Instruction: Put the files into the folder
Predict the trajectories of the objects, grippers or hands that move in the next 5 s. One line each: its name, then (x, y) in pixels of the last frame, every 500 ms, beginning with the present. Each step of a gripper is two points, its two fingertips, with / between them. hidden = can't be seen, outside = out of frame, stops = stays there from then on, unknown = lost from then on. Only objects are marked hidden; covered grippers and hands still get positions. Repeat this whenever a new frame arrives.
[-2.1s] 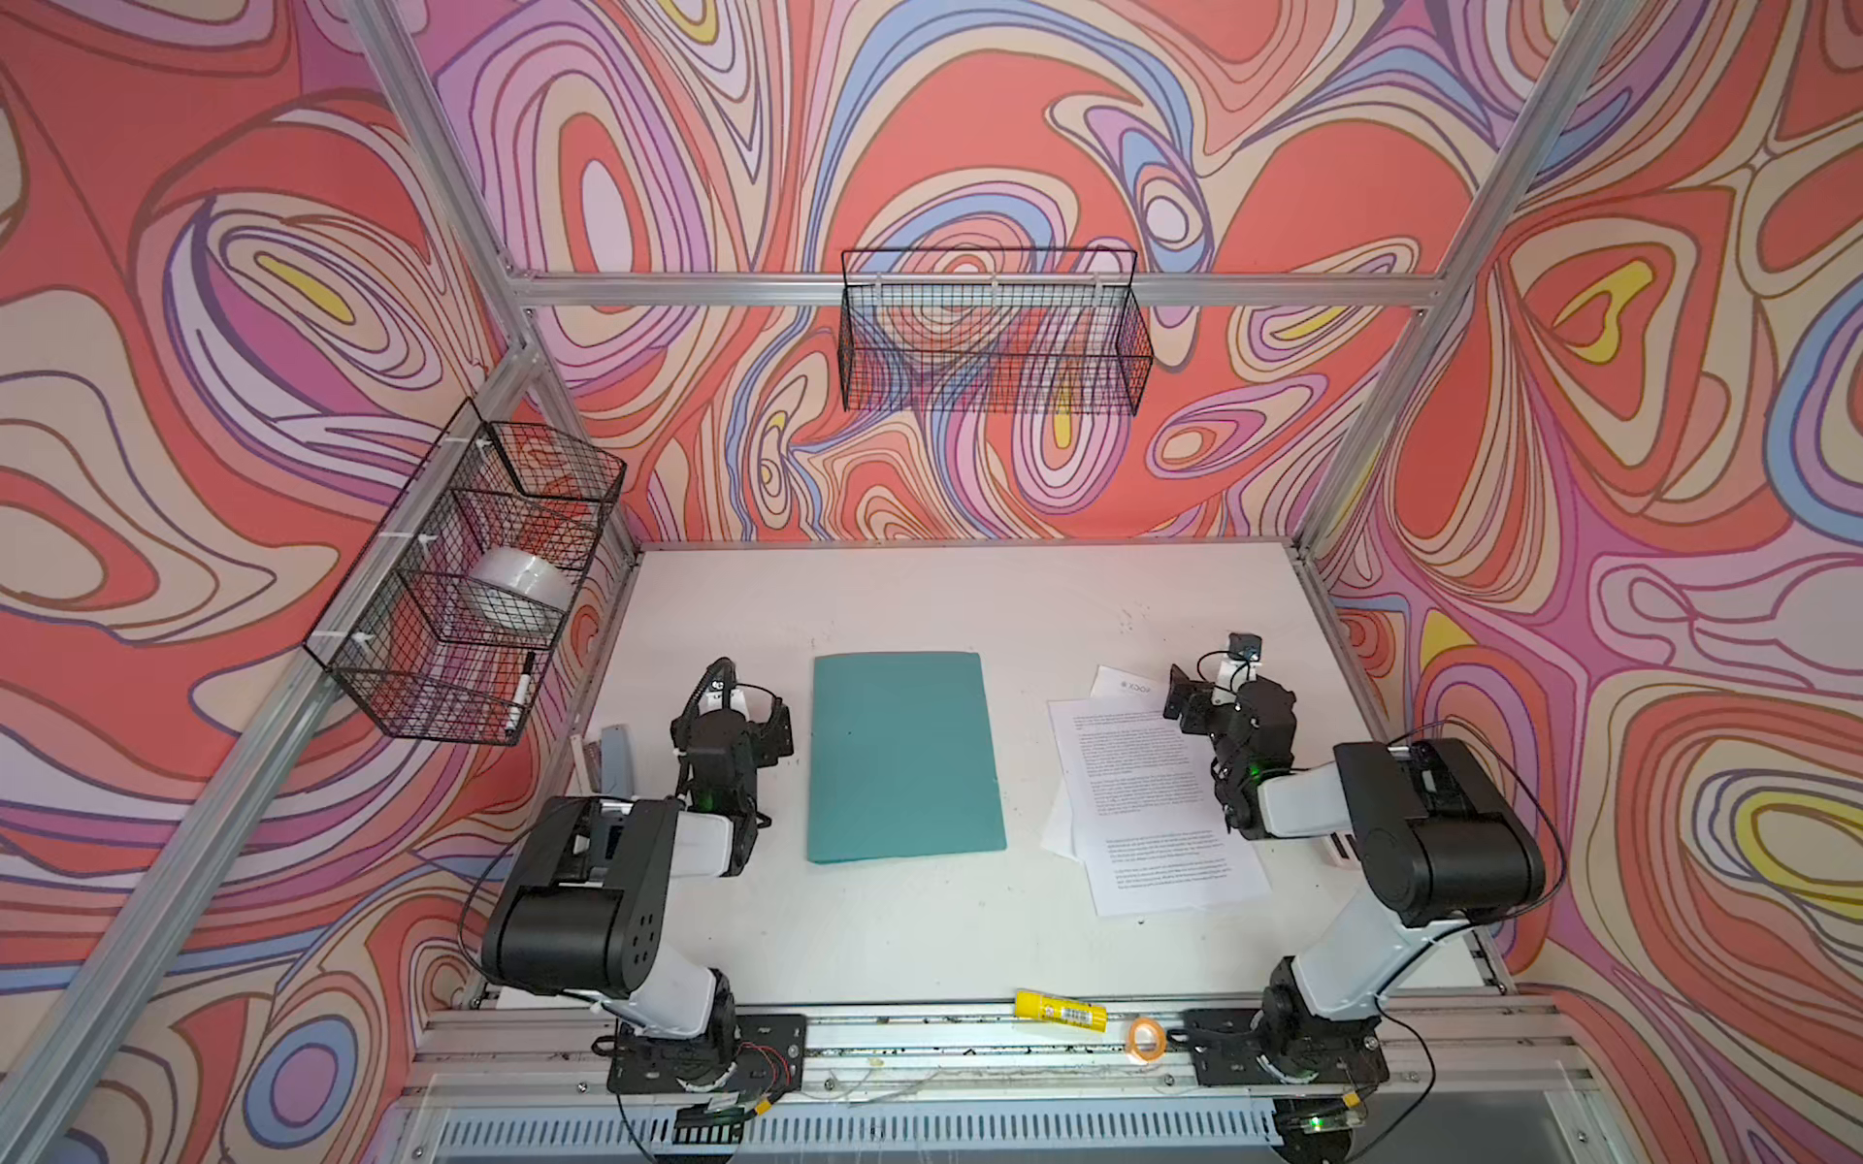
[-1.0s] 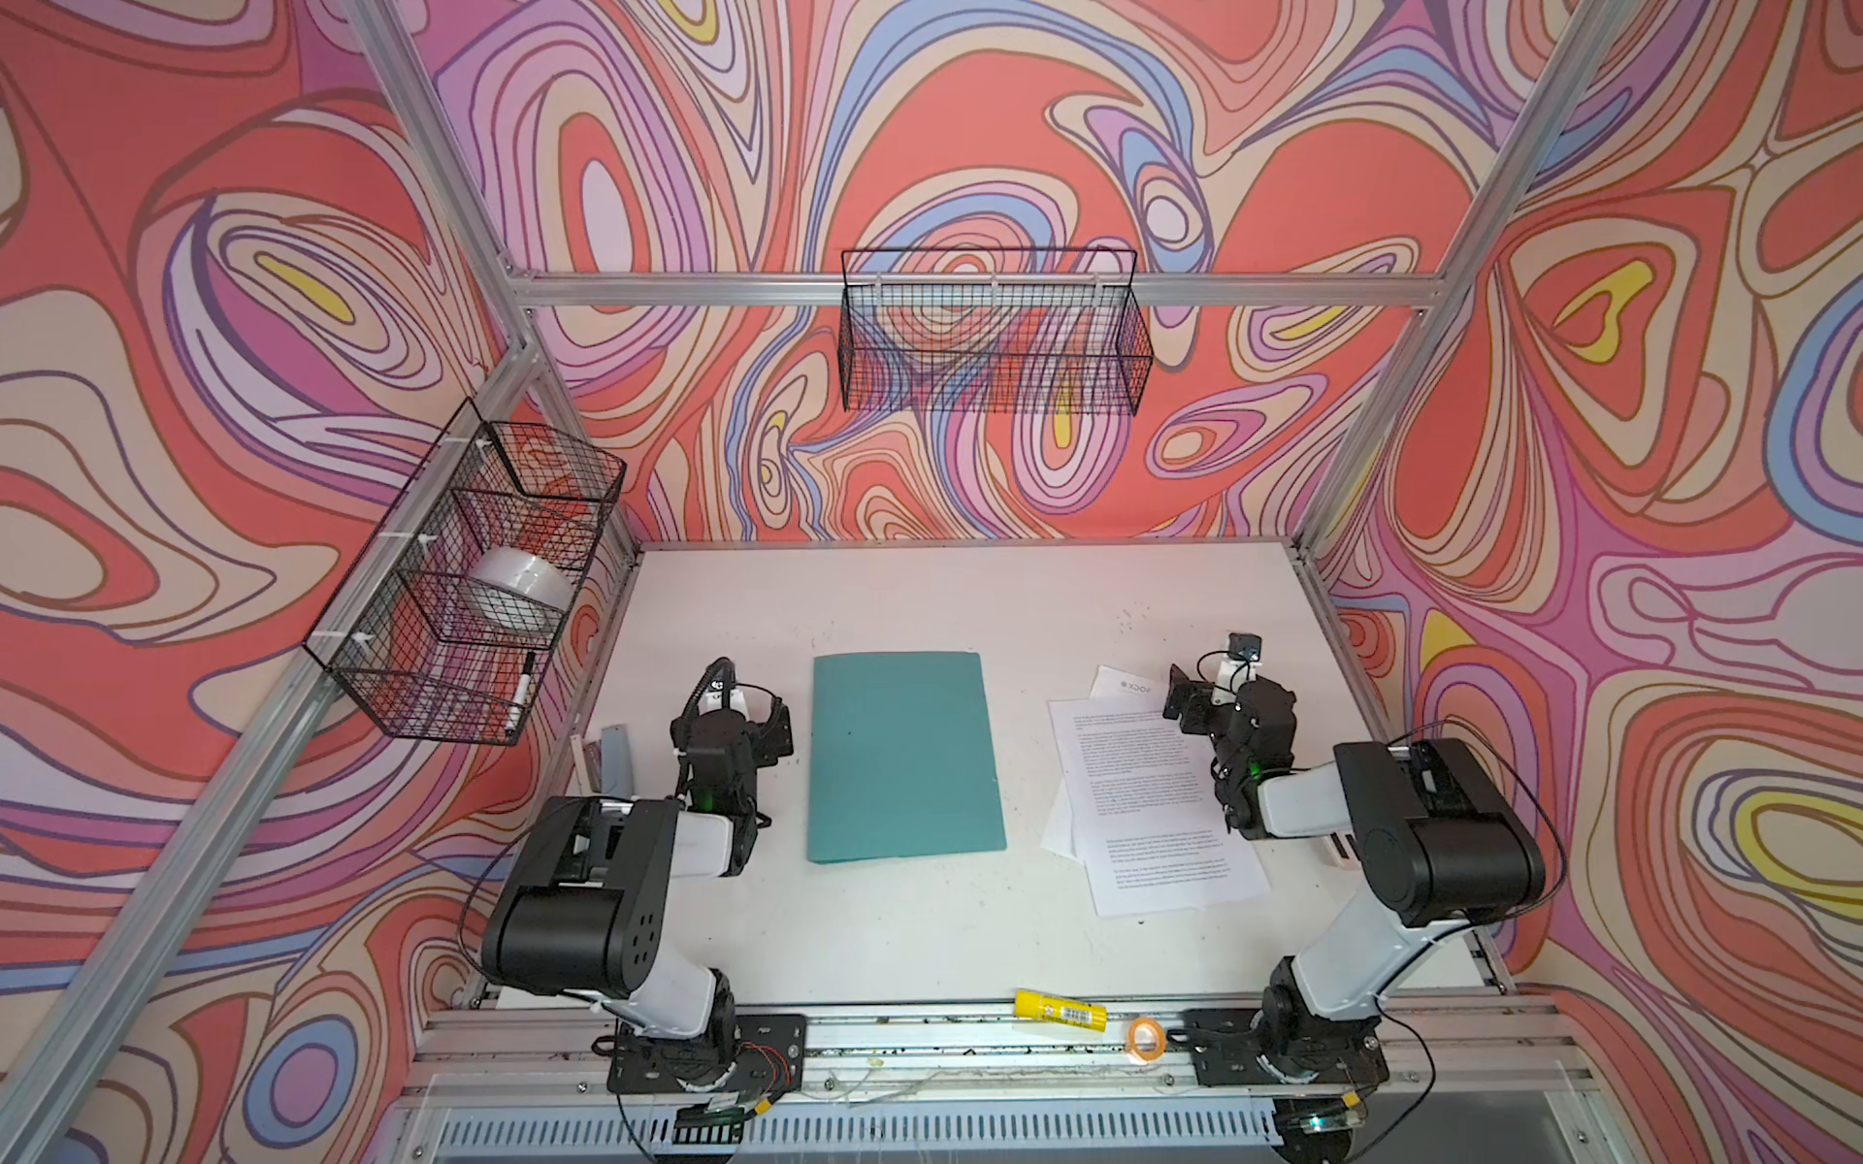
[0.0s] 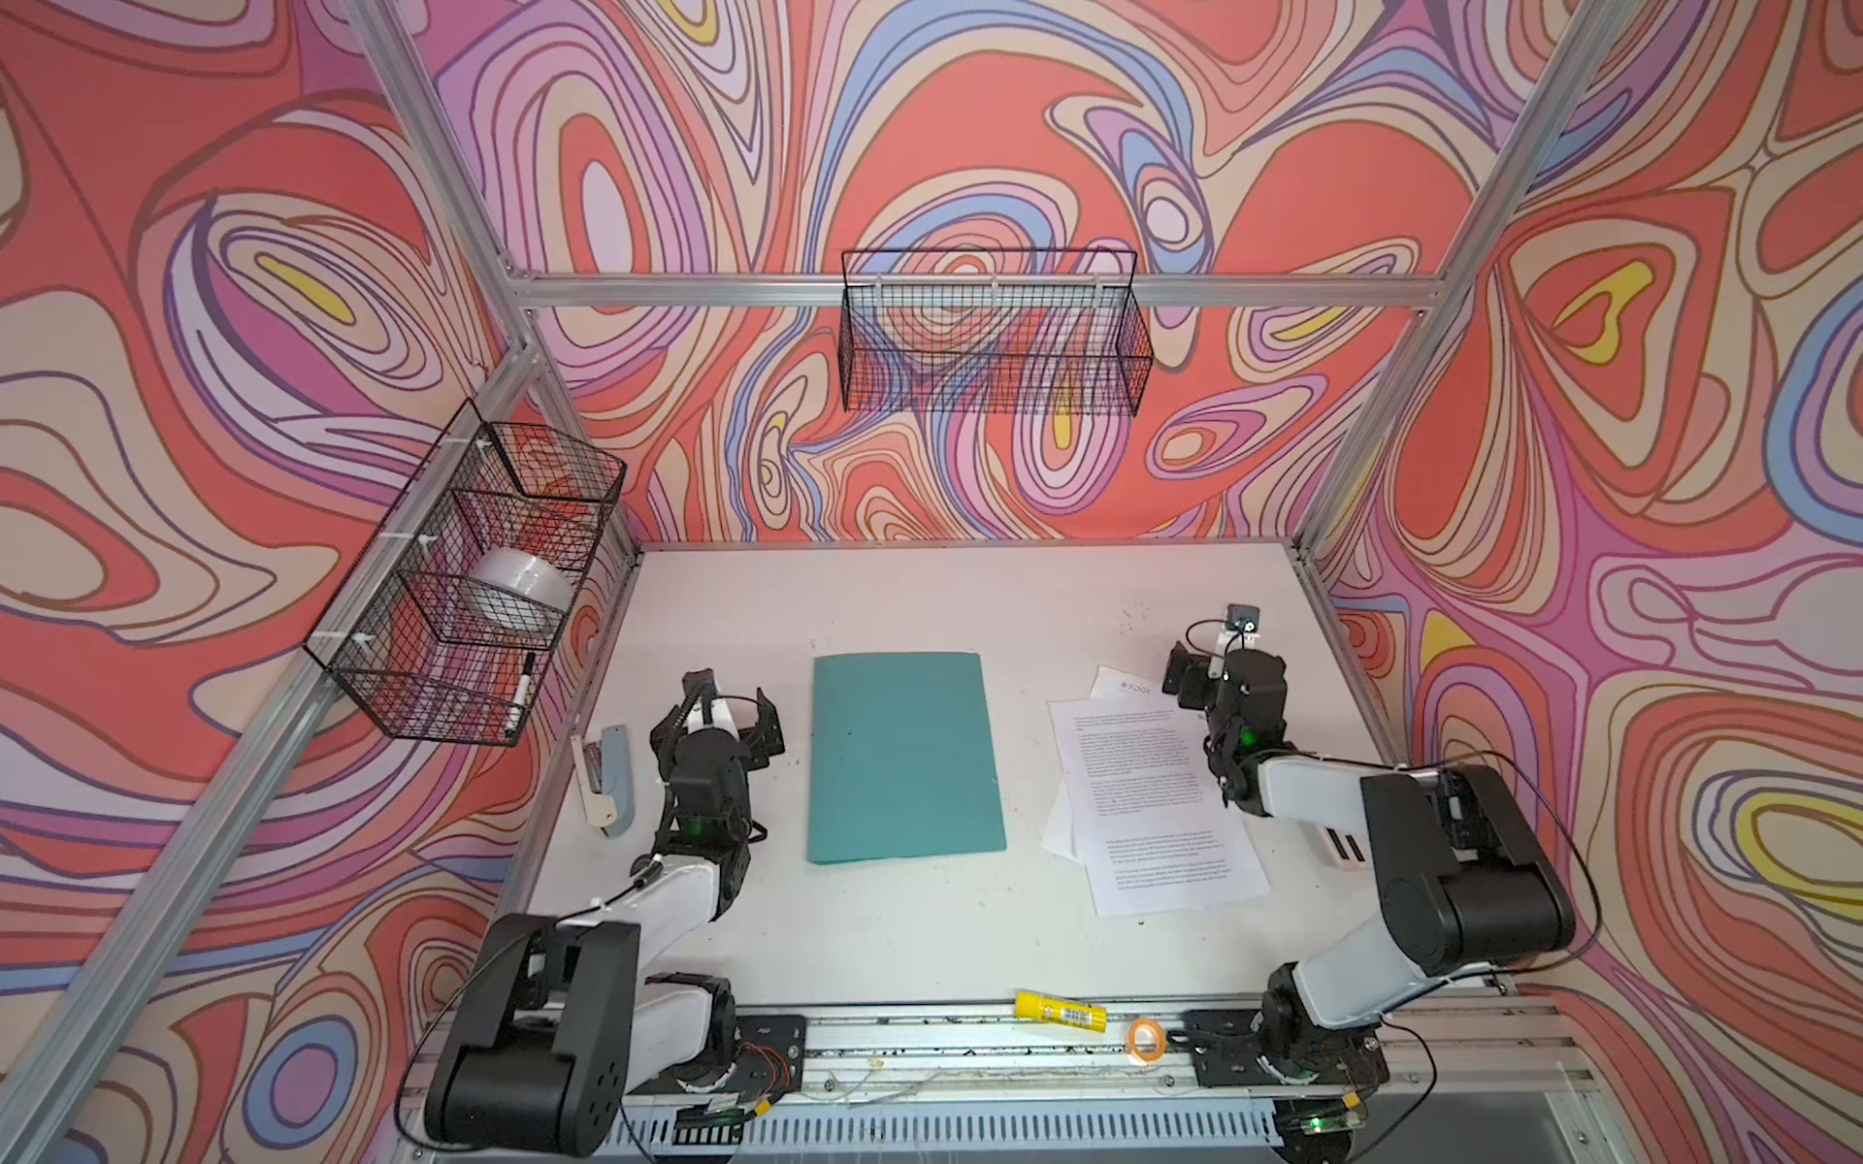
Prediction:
teal folder: (905, 754) (905, 754) (905, 754) (905, 754) (905, 753) (907, 747) (917, 730) (927, 712) (935, 698) stops
robot's left gripper: (681, 707)/(757, 692) (730, 740)/(790, 704) (788, 846)/(812, 801) (826, 875)/(858, 831) (831, 861)/(859, 821) (824, 852)/(847, 814) (824, 841)/(848, 804) (853, 814)/(875, 782) (889, 793)/(907, 767) (889, 785)/(908, 759) (880, 777)/(899, 750)
robot's right gripper: (1178, 645)/(1247, 653) (1141, 616)/(1202, 636) (1114, 650)/(1161, 673) (1112, 673)/(1156, 697) (1110, 682)/(1155, 704) stops

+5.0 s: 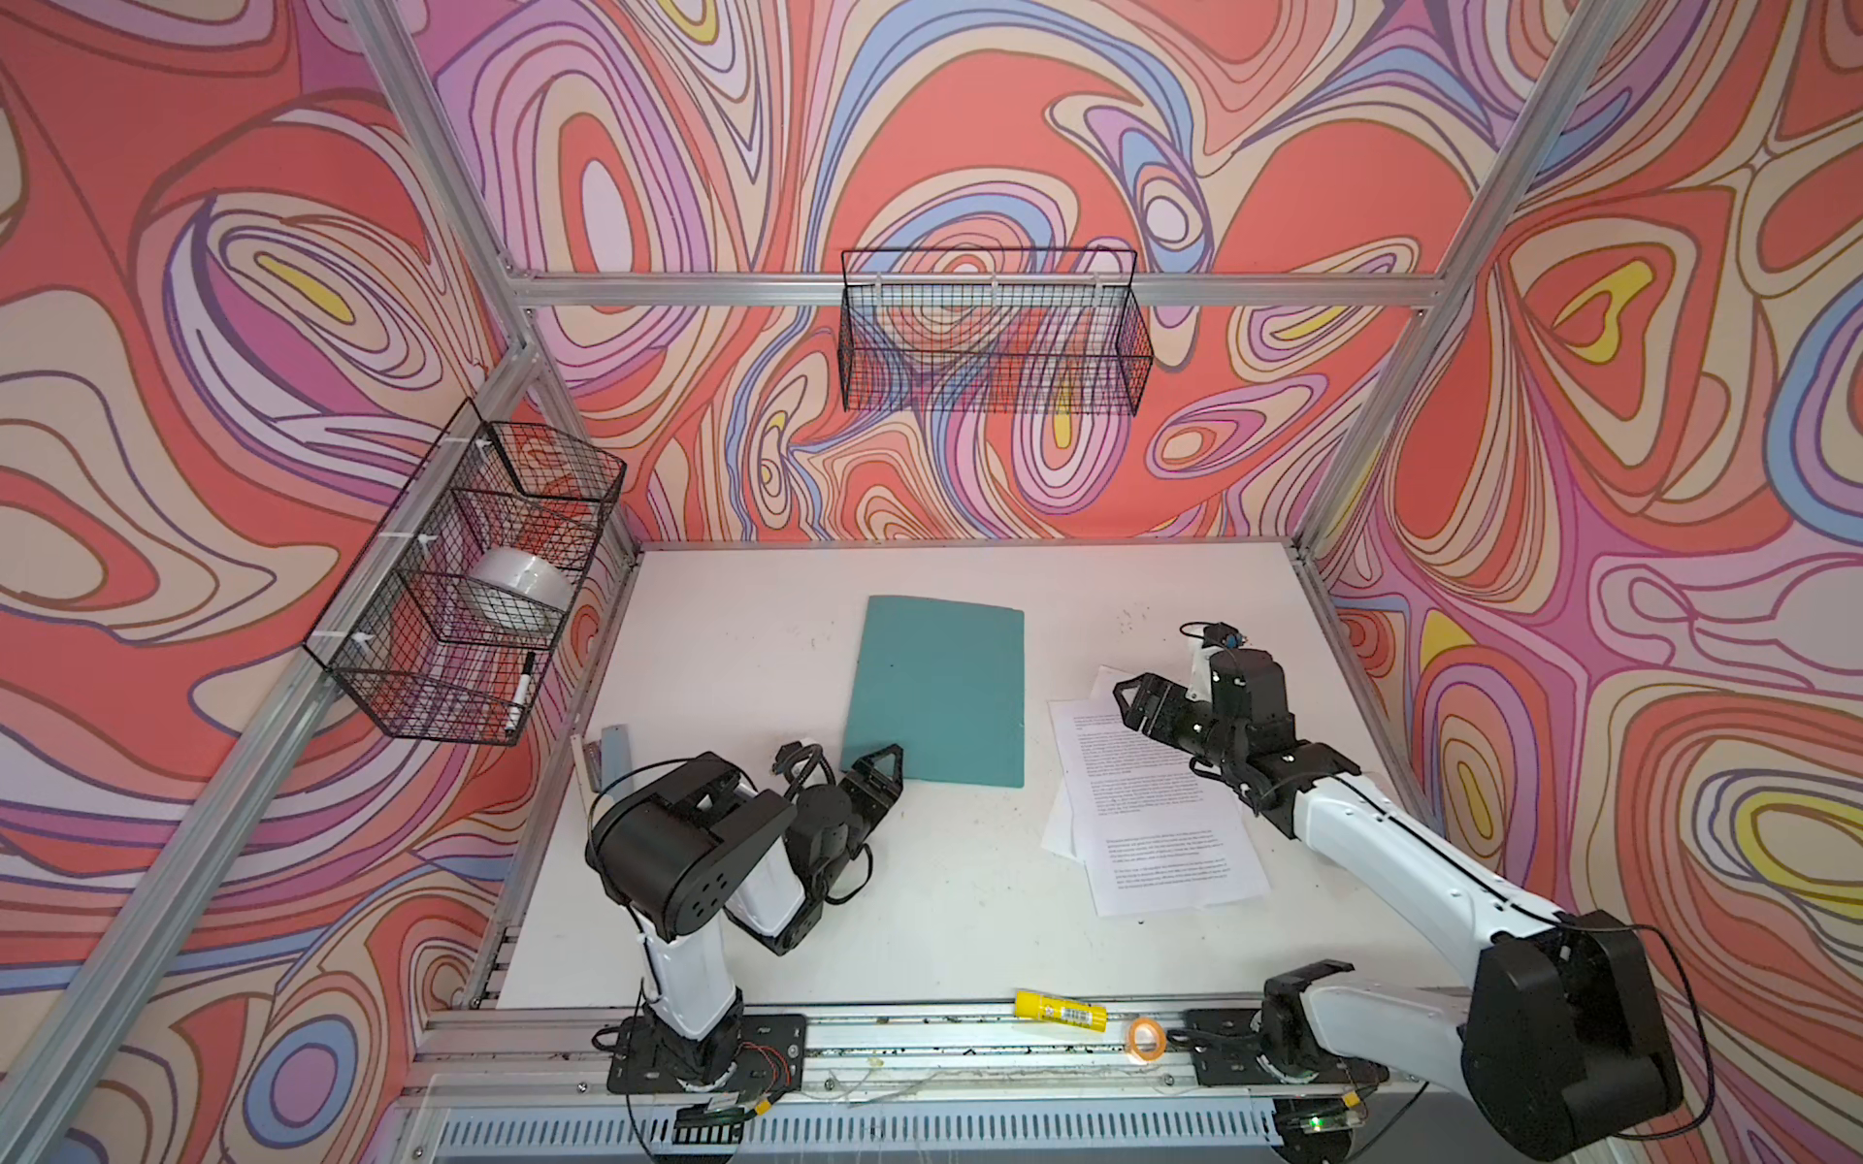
robot's left gripper: (880, 777)/(899, 750) (886, 757)/(904, 732) (898, 732)/(898, 731) (877, 744)/(878, 743) (885, 740)/(885, 739) (892, 746)/(892, 745) (888, 778)/(889, 759) (825, 728)/(878, 704) (870, 767)/(947, 790) (890, 735)/(954, 757) (923, 731)/(932, 734)
robot's right gripper: (1115, 688)/(1162, 707) (1115, 690)/(1162, 709) (1115, 691)/(1160, 710) (1080, 704)/(1116, 720) (1037, 719)/(1062, 739) (1000, 721)/(1020, 742) (986, 703)/(986, 703) (980, 688)/(980, 688) (957, 670)/(957, 670) (938, 677)/(938, 677) (933, 680)/(933, 680)

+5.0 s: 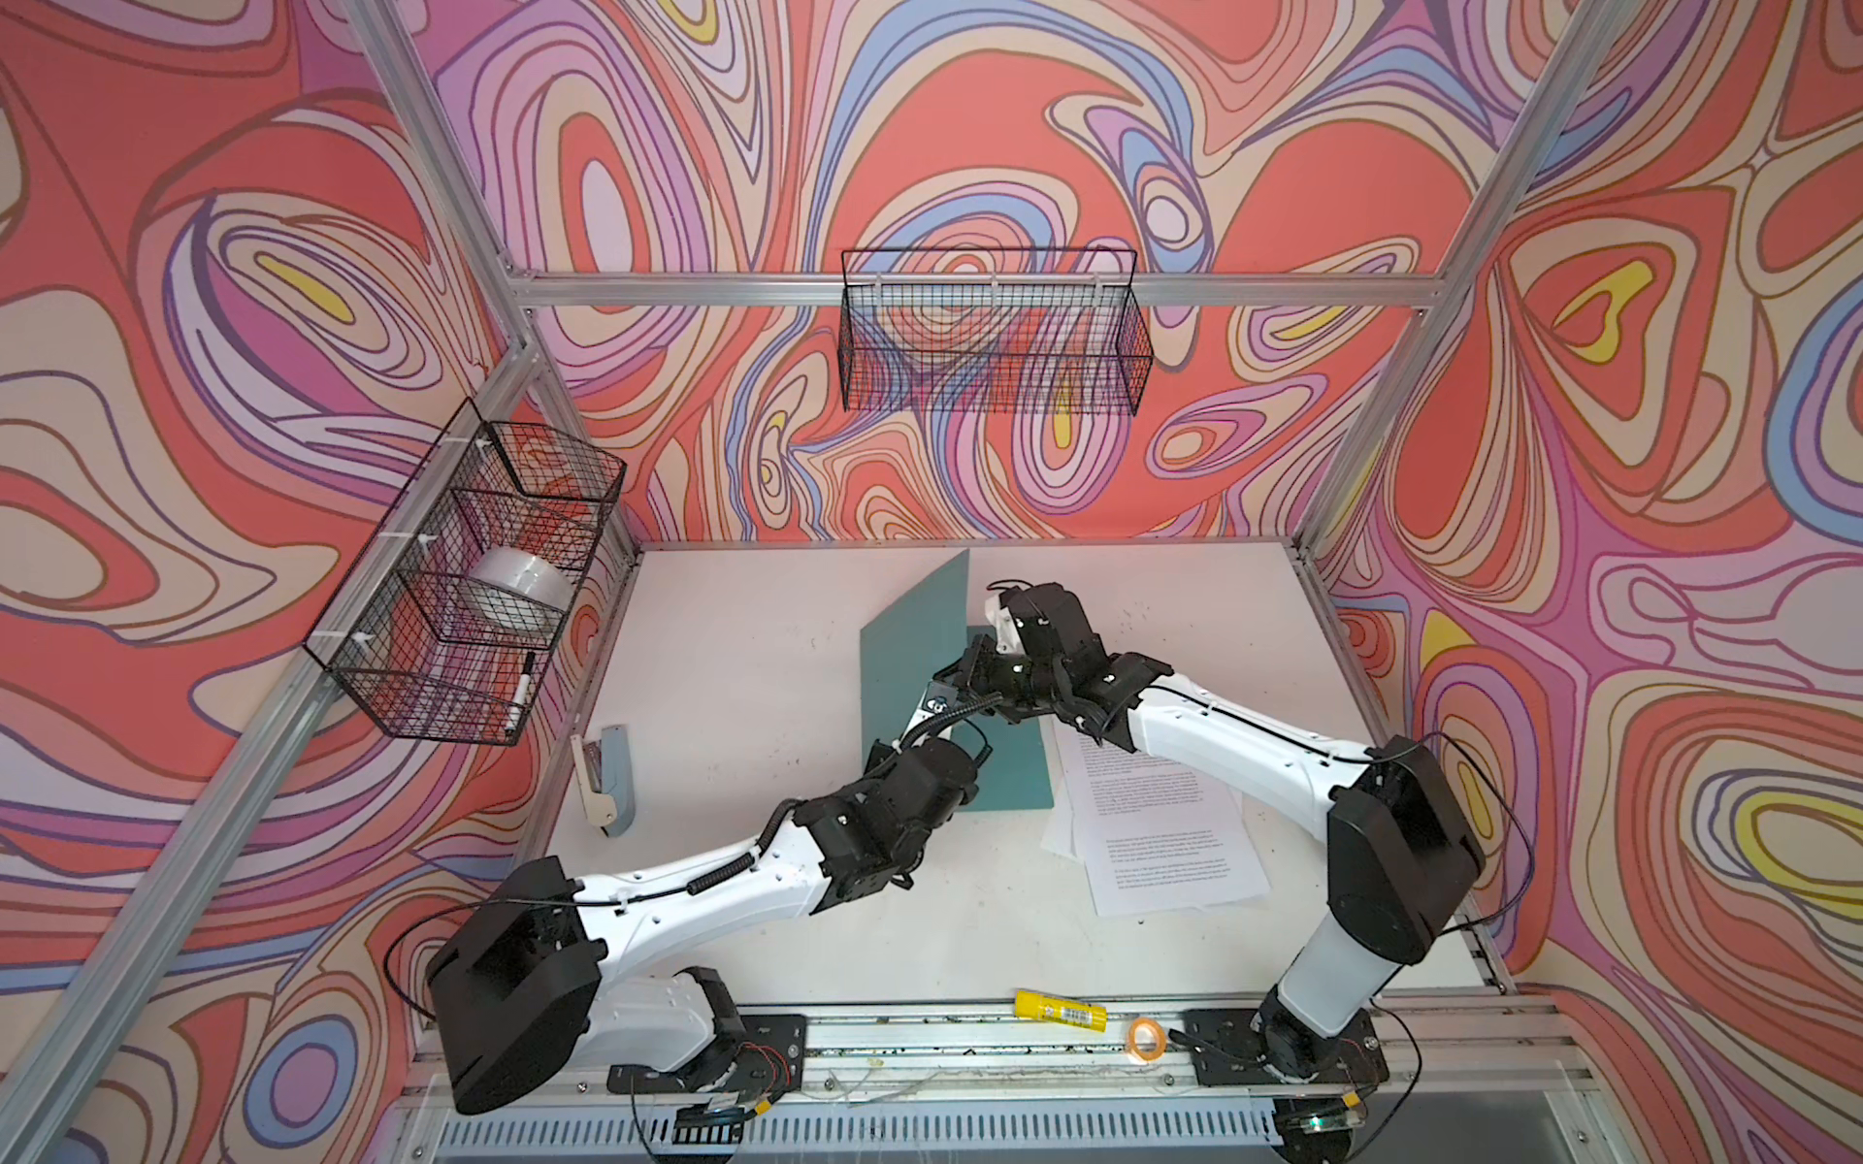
teal folder: (946, 698) (969, 719) (940, 724) (911, 728) stops
robot's left gripper: (923, 731)/(932, 734) (882, 730)/(884, 730) (839, 752)/(841, 751) (800, 794)/(837, 769) (738, 833)/(790, 794) (807, 763)/(871, 740) (994, 703)/(1039, 695) (1063, 707)/(1096, 698) (1055, 725)/(1089, 717) (1069, 724)/(1100, 716) (1079, 727)/(1099, 721)
robot's right gripper: (933, 680)/(933, 680) (906, 658)/(933, 676) (891, 663)/(931, 671) (885, 736)/(929, 732) (881, 743)/(924, 735) (903, 713)/(951, 706) (1070, 686)/(1113, 696) (1113, 682)/(1155, 695) stops

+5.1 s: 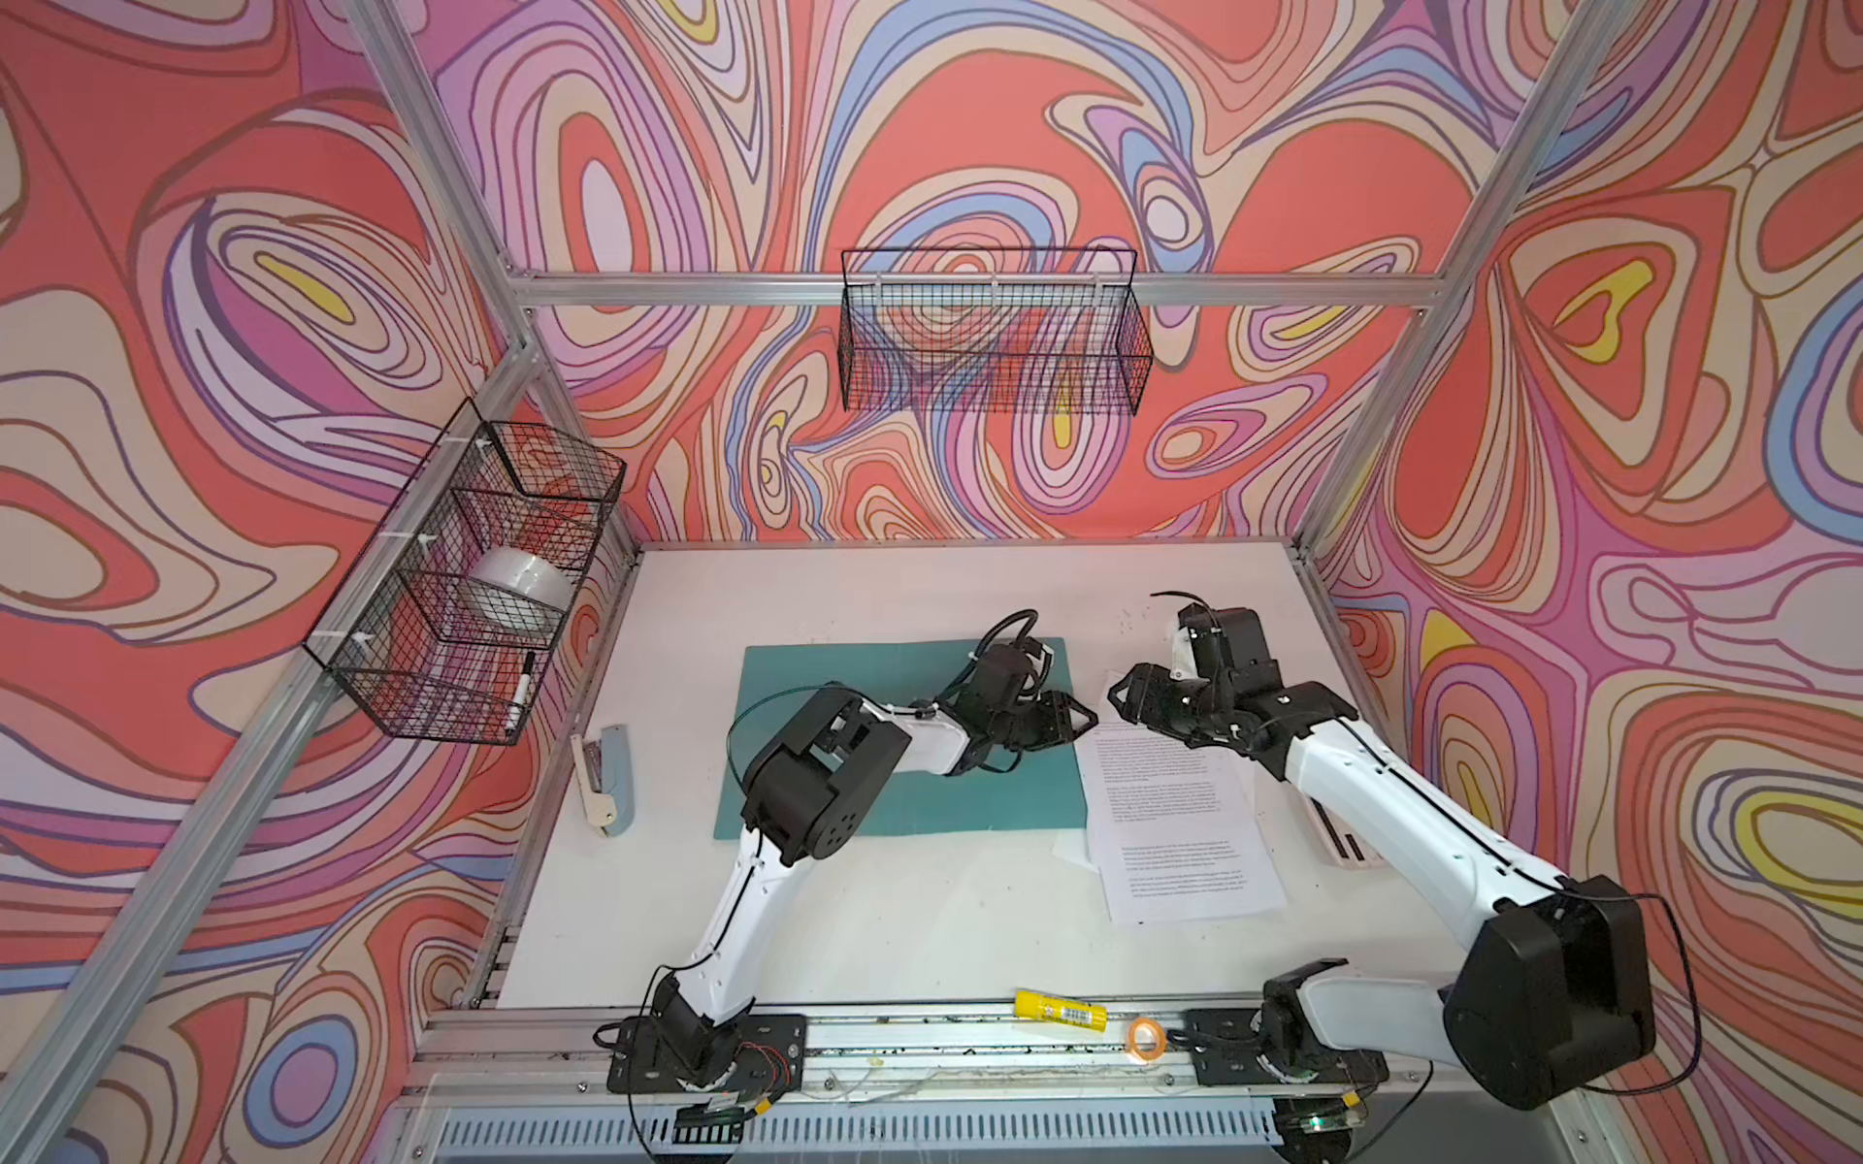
white printed sheet: (1173, 812) (1173, 812) (1118, 751) (1080, 720) (1051, 683) (1048, 663) (1035, 650) (1020, 637) (1012, 632) (995, 640) (977, 648)
robot's left gripper: (1079, 727)/(1098, 722) (1083, 727)/(1084, 726) (1091, 650)/(1093, 650) (1050, 639)/(1051, 639) (1057, 609)/(1059, 609) (1028, 577)/(1029, 577) (1014, 564)/(1015, 564) (1002, 547)/(1002, 546) (999, 539)/(999, 539) (964, 549)/(964, 549) (923, 558)/(923, 557)
robot's right gripper: (1110, 694)/(1145, 707) (1111, 691)/(1145, 704) (1124, 665)/(1166, 679) (1122, 687)/(1156, 702) (1107, 692)/(1126, 700) (1111, 689)/(1119, 680) (1096, 666)/(1096, 661) (1056, 656)/(1048, 645) (1040, 654)/(1031, 643) (1031, 654)/(1021, 644) (1024, 646)/(1024, 646)

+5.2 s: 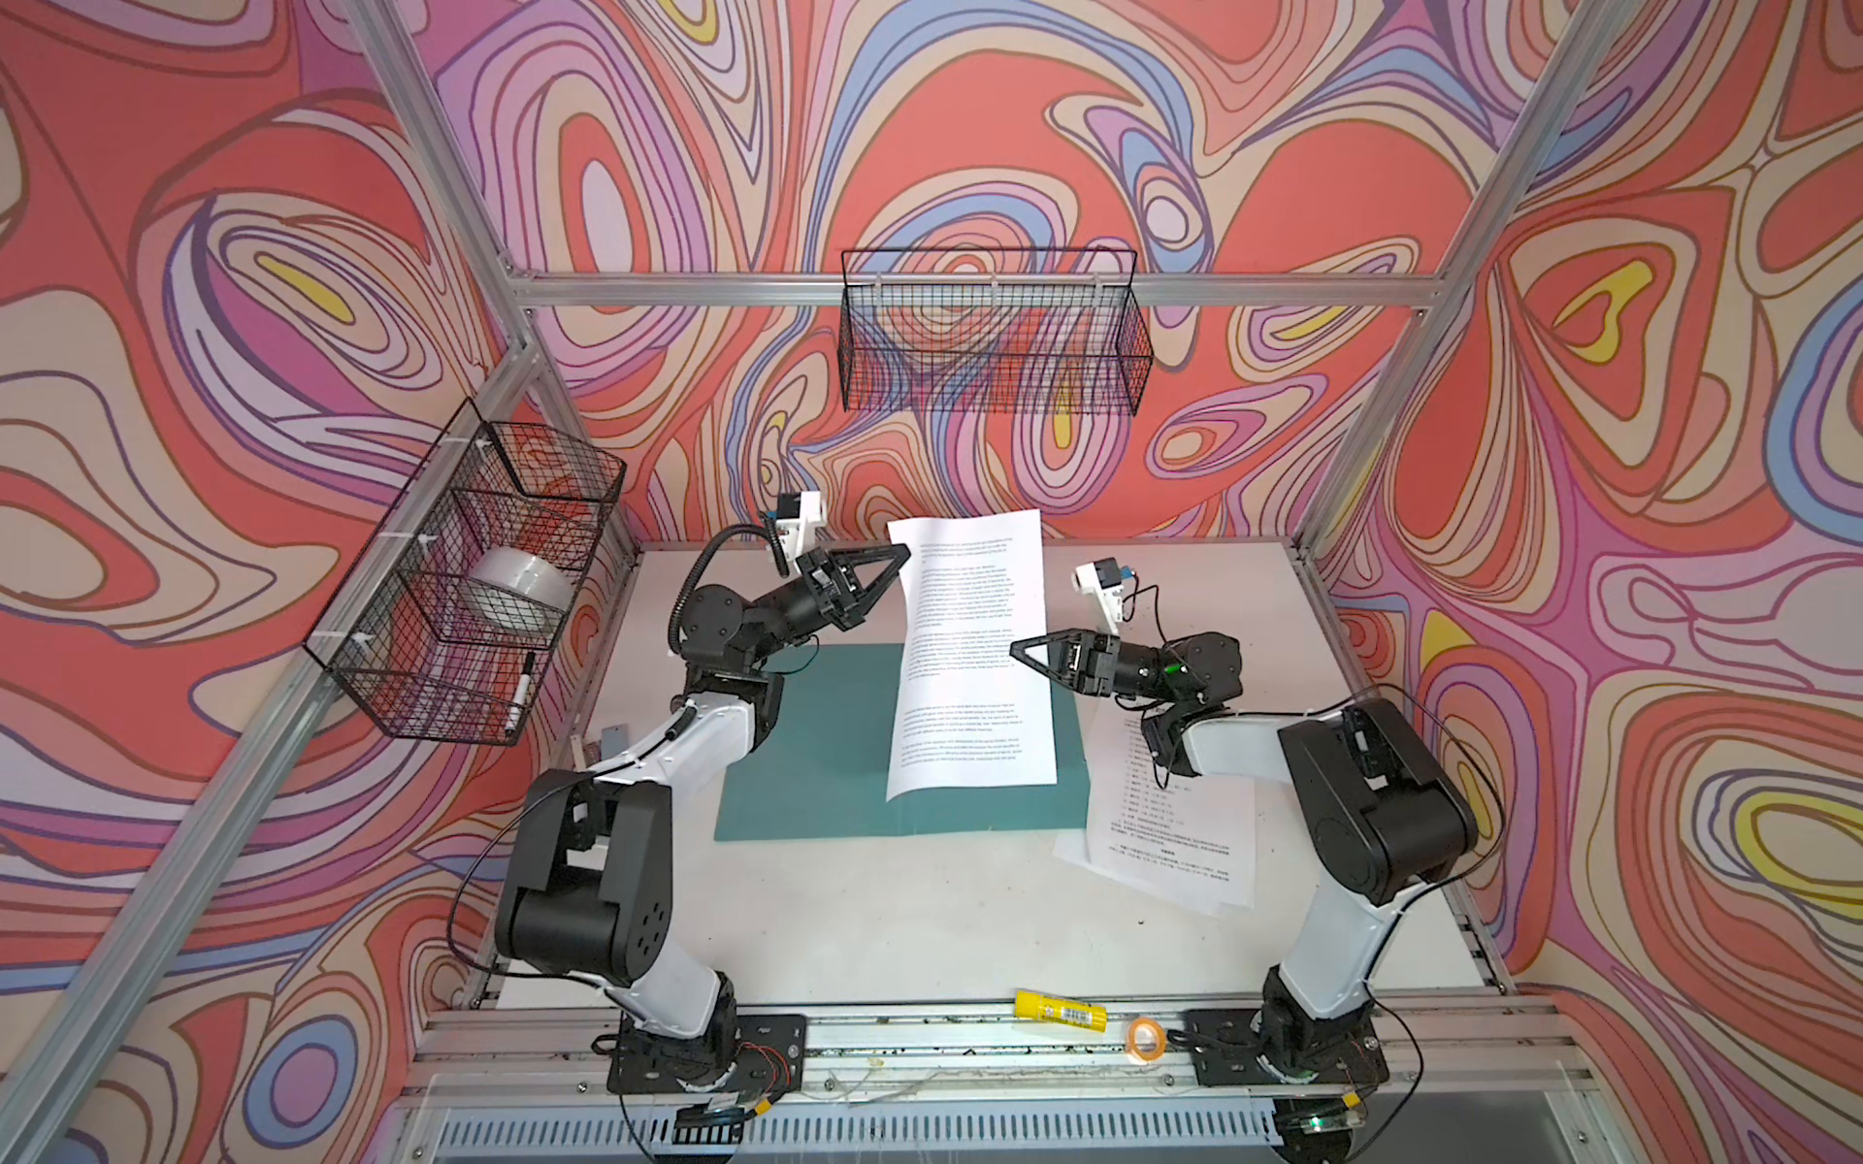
white printed sheet: (969, 652) (918, 671) (922, 684) (935, 684) (928, 694) (920, 701) (908, 710) (884, 717) (865, 721) (855, 724) (851, 727)
robot's left gripper: (909, 556)/(908, 554) (814, 605)/(824, 569) (792, 638)/(823, 605) (798, 655)/(834, 625) (806, 672)/(846, 642) (803, 685)/(845, 654) (802, 692)/(843, 661) (807, 704)/(848, 672) stops
robot's right gripper: (1011, 648)/(1011, 648) (957, 648)/(957, 648) (961, 671)/(961, 671) (968, 664)/(968, 664) (967, 670)/(967, 670) (955, 676)/(955, 676) (945, 685)/(945, 685) (928, 693)/(928, 693) (907, 694)/(907, 695) (898, 694)/(898, 694) (896, 705)/(896, 705)

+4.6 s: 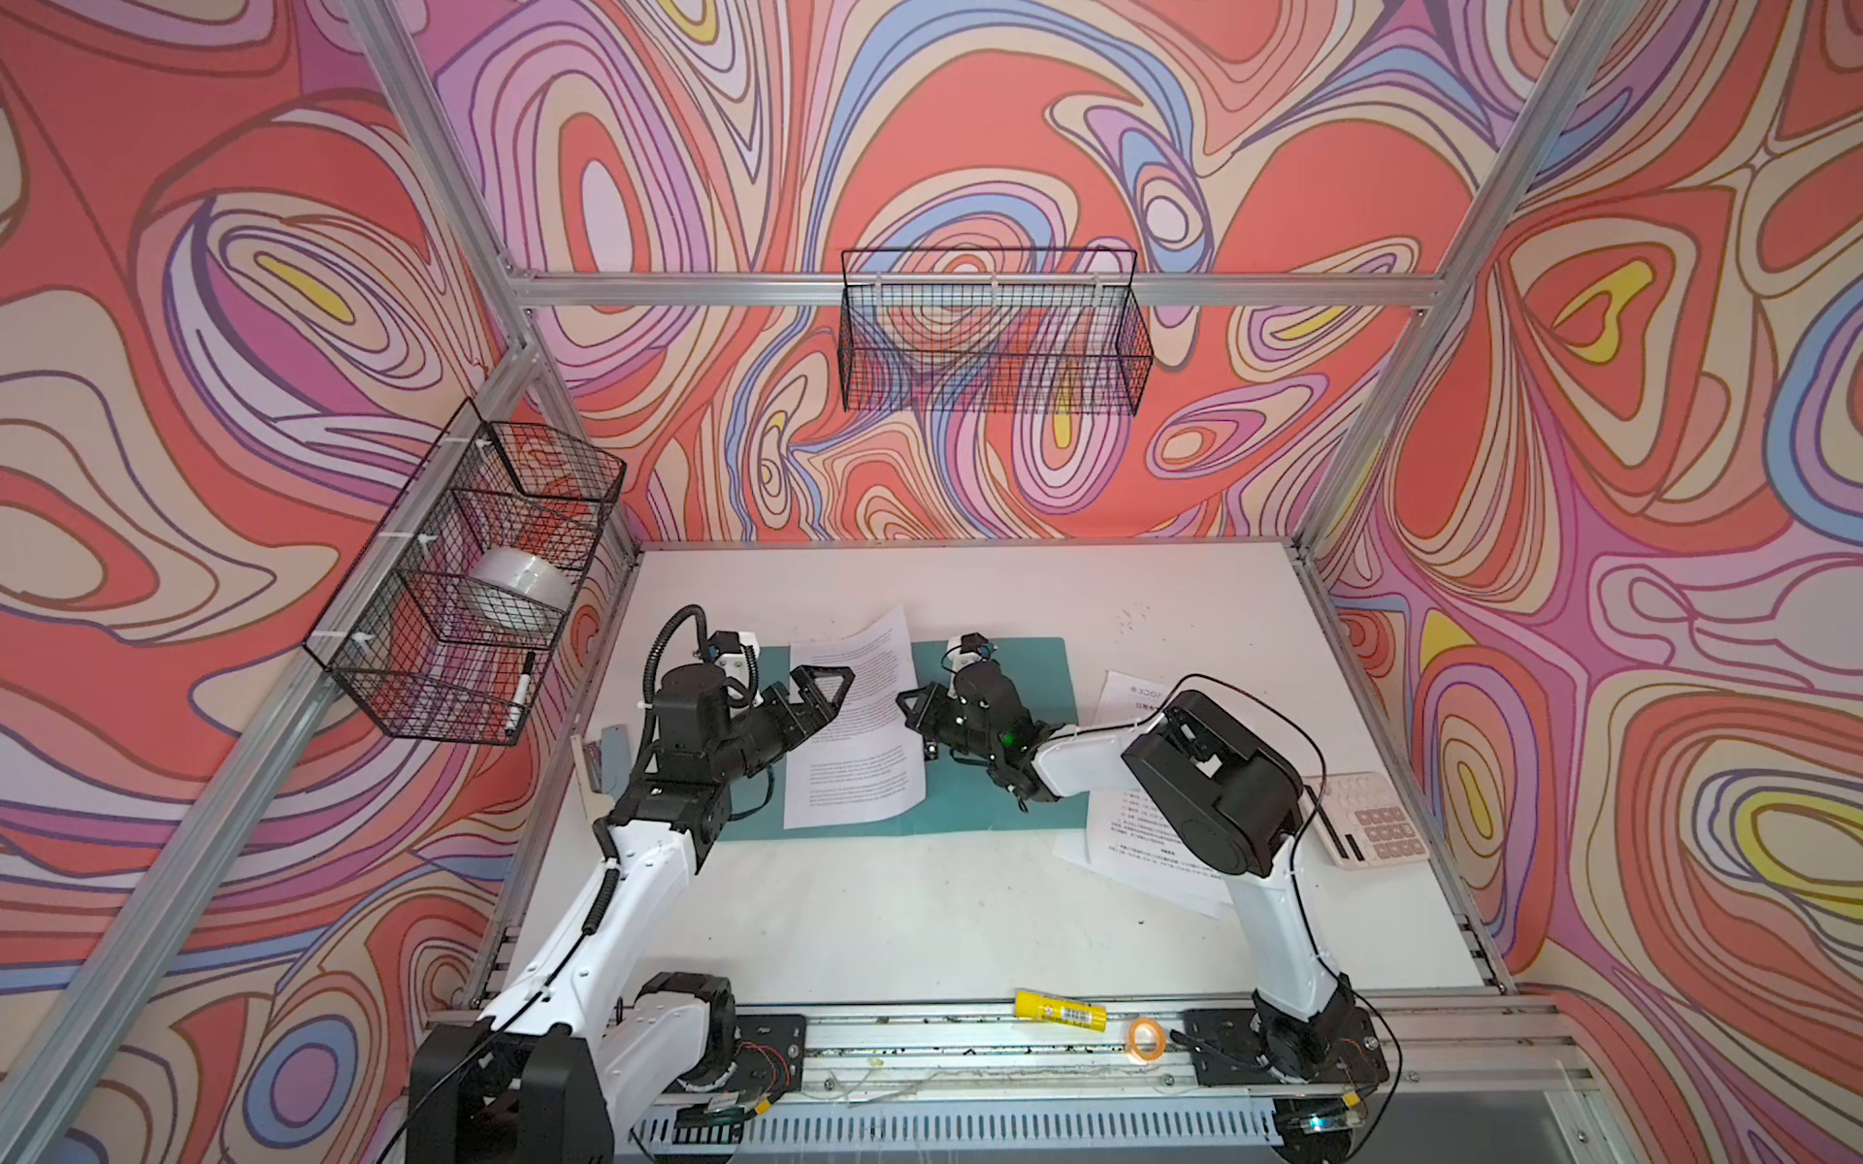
white printed sheet: (853, 725) (852, 727) (855, 727) (843, 729) (832, 731) (830, 733) (827, 727) (811, 730) stops
robot's right gripper: (897, 698)/(897, 698) (896, 706)/(896, 706) (905, 707)/(905, 707) (895, 706)/(895, 706) (883, 721)/(883, 721) stops

